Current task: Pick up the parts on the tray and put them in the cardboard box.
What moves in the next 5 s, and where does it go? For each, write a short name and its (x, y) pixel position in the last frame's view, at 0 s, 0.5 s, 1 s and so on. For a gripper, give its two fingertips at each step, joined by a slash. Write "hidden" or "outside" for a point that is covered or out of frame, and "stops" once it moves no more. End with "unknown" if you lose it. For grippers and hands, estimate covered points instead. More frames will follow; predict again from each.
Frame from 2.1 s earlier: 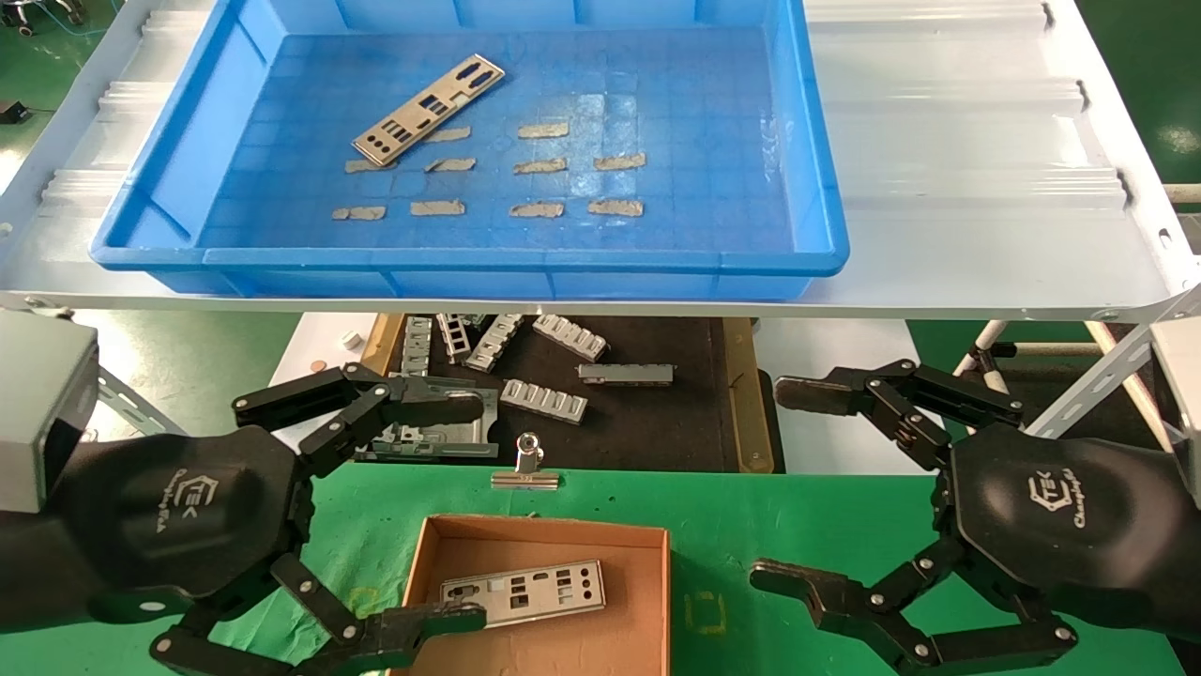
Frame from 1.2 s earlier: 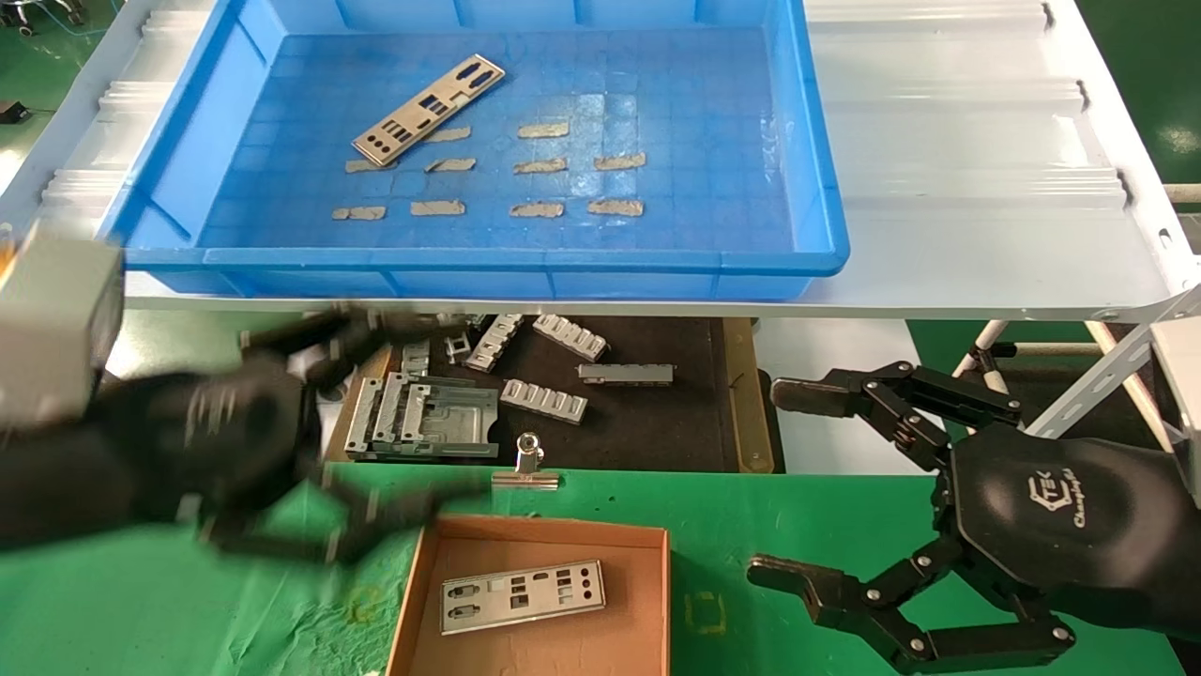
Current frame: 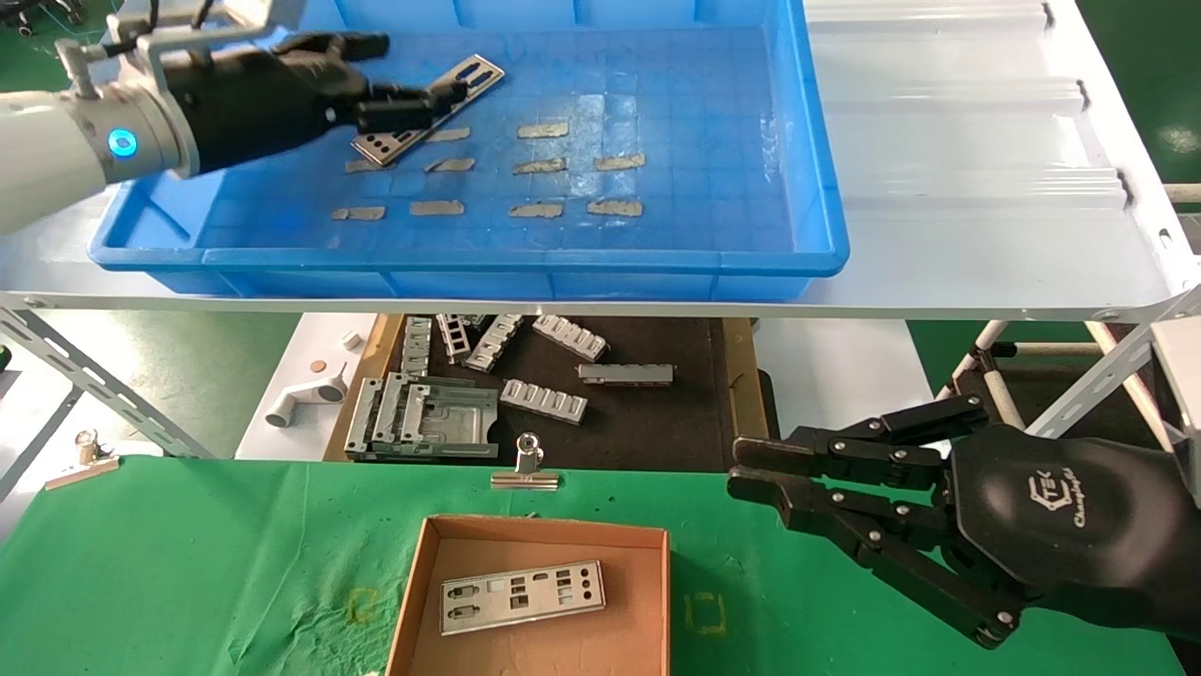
metal I/O shield plate: (428, 109) (428, 109) (428, 109) (426, 109) (437, 86) (451, 120) (447, 288) (484, 504) (522, 583) (517, 587) (519, 576)
left gripper: (388, 43)/(467, 88) (402, 56)/(480, 100) (413, 68)/(477, 101) (432, 69)/(471, 93) (455, 42)/(485, 72) (488, 69)/(504, 124) (507, 238)/(499, 326) (533, 466)/(520, 543) (567, 548)/(561, 609) (560, 553)/(559, 607) (561, 544)/(565, 595)

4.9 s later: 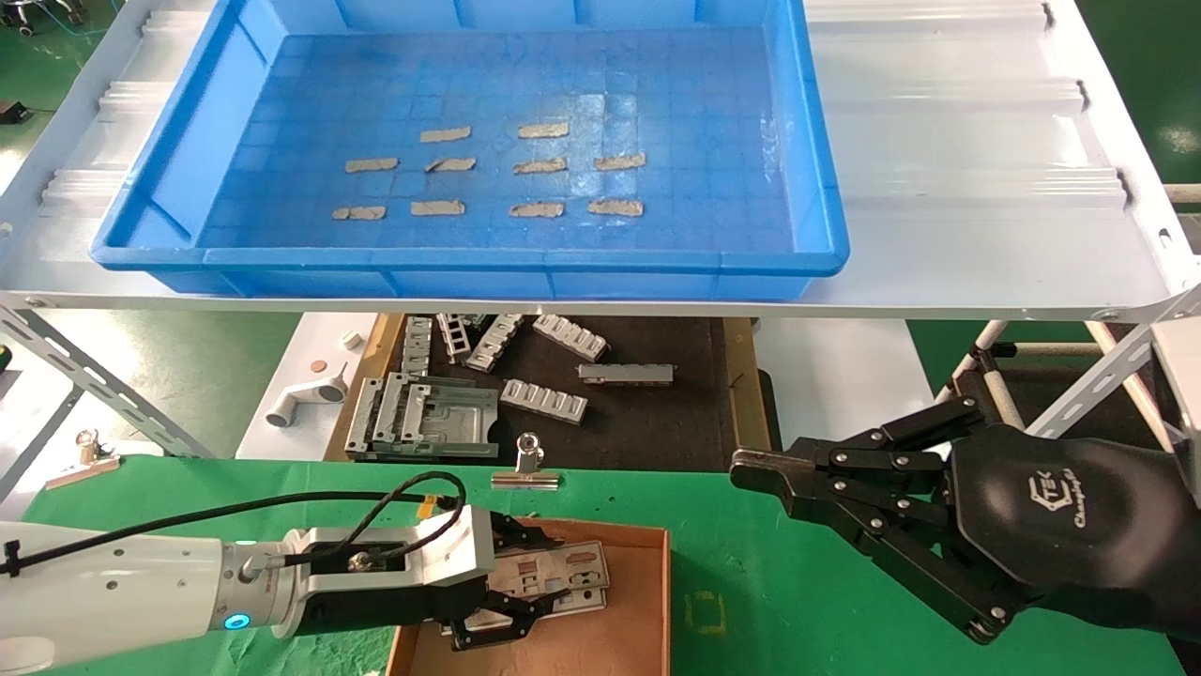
left gripper: (561, 543)/(565, 593) (561, 550)/(565, 603) (558, 557)/(564, 607) (553, 548)/(561, 605) (543, 530)/(555, 606) (528, 518)/(546, 620) (525, 515)/(544, 625) (527, 493)/(549, 610) (530, 465)/(554, 590) (526, 435)/(551, 576) (503, 410)/(515, 594)
right gripper: (732, 460)/(730, 473) (732, 460)/(730, 473) (732, 460)/(730, 473) (732, 459)/(730, 474) (732, 457)/(730, 475) (736, 440)/(727, 495) (754, 410)/(734, 536) (764, 399)/(741, 554) (772, 394)/(747, 566) stops

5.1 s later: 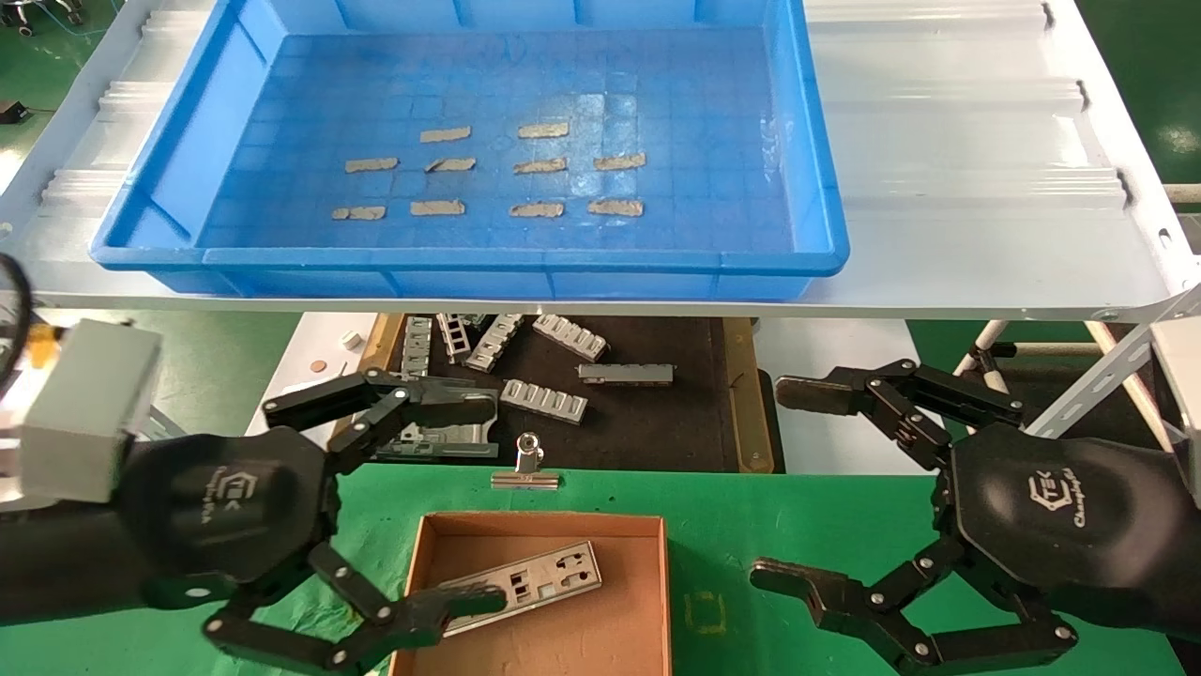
left gripper: (497, 406)/(507, 599) (478, 406)/(478, 625) (480, 406)/(481, 622) stops

